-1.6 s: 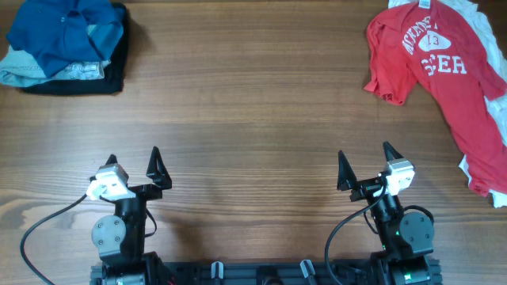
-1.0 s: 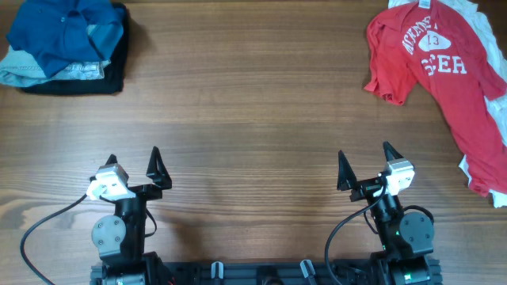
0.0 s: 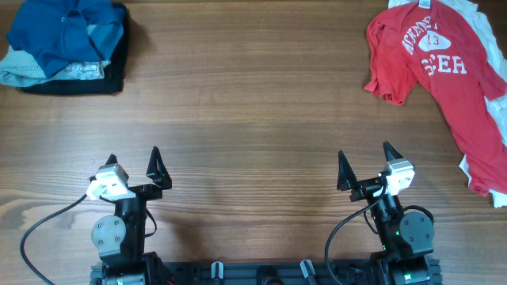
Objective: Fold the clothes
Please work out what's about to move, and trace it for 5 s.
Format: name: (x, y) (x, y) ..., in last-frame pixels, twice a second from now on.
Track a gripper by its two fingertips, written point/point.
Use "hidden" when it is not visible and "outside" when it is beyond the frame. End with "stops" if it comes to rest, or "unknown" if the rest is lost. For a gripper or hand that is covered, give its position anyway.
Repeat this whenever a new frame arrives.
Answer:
red soccer T-shirt: (450, 79) (450, 79) (450, 79) (450, 79) (450, 79) (450, 79) (450, 79) (443, 83) (408, 101) (373, 119) (346, 125)
robot's left gripper: (115, 156)/(154, 148) (108, 159)/(147, 148) (122, 152)/(161, 148) (116, 105)/(155, 99) (156, 95)/(192, 90) (164, 105)/(197, 99) (164, 105)/(197, 99) (170, 104)/(192, 100) (179, 94)/(179, 94) (130, 94)/(130, 94) (99, 103)/(99, 103)
robot's right gripper: (342, 152)/(384, 143) (344, 151)/(385, 143) (356, 142)/(403, 135) (347, 65)/(394, 49) (334, 49)/(367, 41) (345, 59)/(376, 58) (362, 79)/(381, 80) (371, 83)/(371, 83) (305, 48)/(305, 48) (202, 76)/(203, 76) (138, 73)/(148, 62)

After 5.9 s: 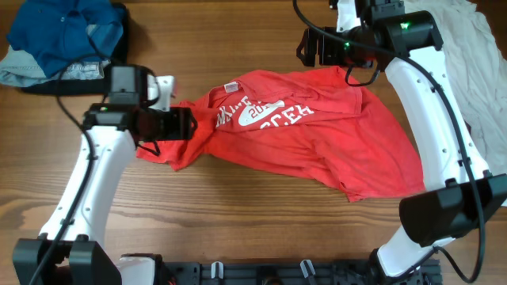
red soccer T-shirt: (301, 130) (301, 130) (301, 130) (301, 130) (301, 130) (284, 129) (261, 131) (255, 132) (253, 127) (250, 120) (248, 114)
robot's left gripper: (171, 126)/(196, 125) (172, 160)/(192, 158) (172, 160)/(194, 156) (173, 163)/(192, 160) (189, 164)/(190, 164) (161, 106)/(161, 105) (117, 86)/(117, 86) (119, 91)/(119, 91) (119, 93)/(119, 93) (121, 98)/(122, 98) (123, 100)/(123, 100)
robot's right gripper: (299, 54)/(337, 55) (294, 63)/(331, 65) (295, 61)/(330, 63) (296, 61)/(329, 65) (297, 61)/(328, 65) (299, 98)/(327, 104) (287, 121)/(316, 123) (311, 113)/(337, 120) (323, 117)/(324, 117) (379, 45)/(379, 45) (341, 57)/(373, 65)

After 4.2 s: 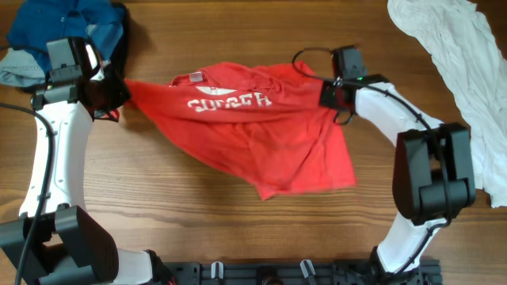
red soccer T-shirt: (252, 123) (249, 117) (246, 111) (247, 108) (249, 106) (248, 104) (248, 102) (214, 118) (148, 149) (158, 150) (158, 150)
robot's left gripper: (120, 94)/(120, 94) (121, 99)/(121, 99) (124, 99)/(124, 99) (123, 98)/(123, 98) (125, 101)/(125, 101) (126, 105)/(126, 105) (130, 128)/(130, 128) (119, 110)/(119, 110) (80, 87)/(80, 87) (116, 50)/(116, 50) (114, 54)/(114, 54)
robot's right gripper: (335, 97)/(336, 97) (374, 27)/(406, 37) (294, 108)/(324, 109) (263, 186)/(292, 176) (256, 189)/(278, 181) (274, 187)/(276, 187) (320, 133)/(320, 133) (358, 90)/(358, 90) (398, 59)/(398, 59) (305, 73)/(316, 71) (240, 129)/(257, 120)

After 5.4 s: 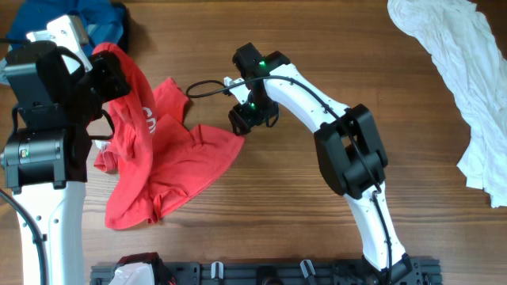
red soccer T-shirt: (158, 150) (159, 150) (159, 150) (159, 150) (159, 150) (159, 151) (159, 151) (174, 146) (179, 146) stops
robot's left gripper: (115, 56)/(115, 56) (115, 58)/(115, 58) (114, 59)/(114, 59) (109, 60)/(110, 60) (107, 61)/(107, 61) (109, 65)/(109, 65) (108, 66)/(108, 65) (108, 66)/(109, 66) (120, 70)/(120, 70) stops
robot's right gripper: (236, 134)/(253, 123) (231, 141)/(240, 134) (251, 133)/(251, 133) (274, 123)/(287, 118) (229, 147)/(250, 124) (226, 147)/(245, 125) (236, 136)/(236, 136) (289, 108)/(289, 108) (291, 91)/(311, 87) (249, 117)/(271, 106) (249, 135)/(269, 122)

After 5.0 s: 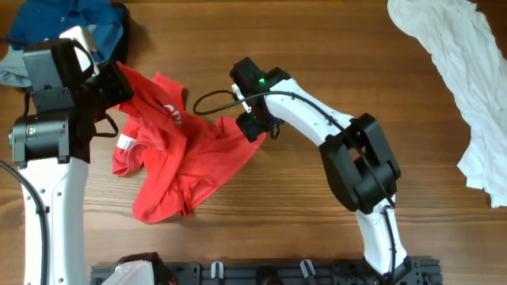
red soccer T-shirt: (179, 146) (180, 145) (223, 116) (287, 88) (285, 88) (284, 87) (281, 83) (278, 77) (274, 71) (272, 50) (266, 55)
robot's left gripper: (118, 74)/(118, 74) (118, 74)/(118, 74) (124, 79)/(124, 79) (176, 90)/(176, 90) (177, 84)/(177, 84) (175, 78)/(175, 78) (172, 77)/(172, 77) (172, 77)/(172, 77) (166, 53)/(166, 53) outside outside
robot's right gripper: (249, 135)/(269, 122) (257, 130)/(257, 130) (310, 76)/(311, 76) (378, 31)/(379, 31) (363, 49)/(390, 54) (315, 121)/(338, 121) (299, 139)/(318, 134) (312, 131)/(312, 131) (350, 61)/(350, 61) (433, 3)/(434, 4) outside

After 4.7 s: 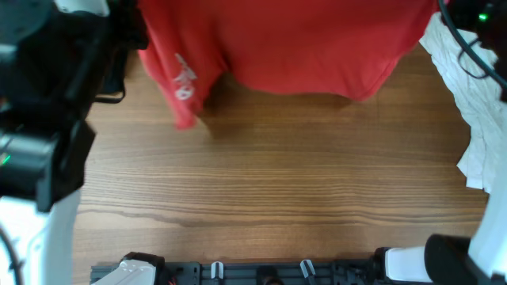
red soccer T-shirt: (274, 36) (261, 67) (253, 123) (273, 124) (273, 123) (274, 121) (274, 121) (274, 123) stops
robot's left gripper: outside outside (26, 22)/(26, 22) (149, 13)/(150, 13) outside (197, 8)/(197, 8) (188, 56)/(188, 56) (183, 90)/(183, 90) (181, 95)/(188, 96) (183, 94)/(186, 94) (167, 81)/(192, 80)
robot's right gripper: outside (501, 15)/(501, 15) outside (423, 46)/(423, 46) (391, 11)/(391, 11) (388, 21)/(388, 21) (376, 58)/(376, 58) (379, 76)/(380, 76) (389, 80)/(389, 80) (378, 82)/(408, 89) (372, 77)/(402, 84)

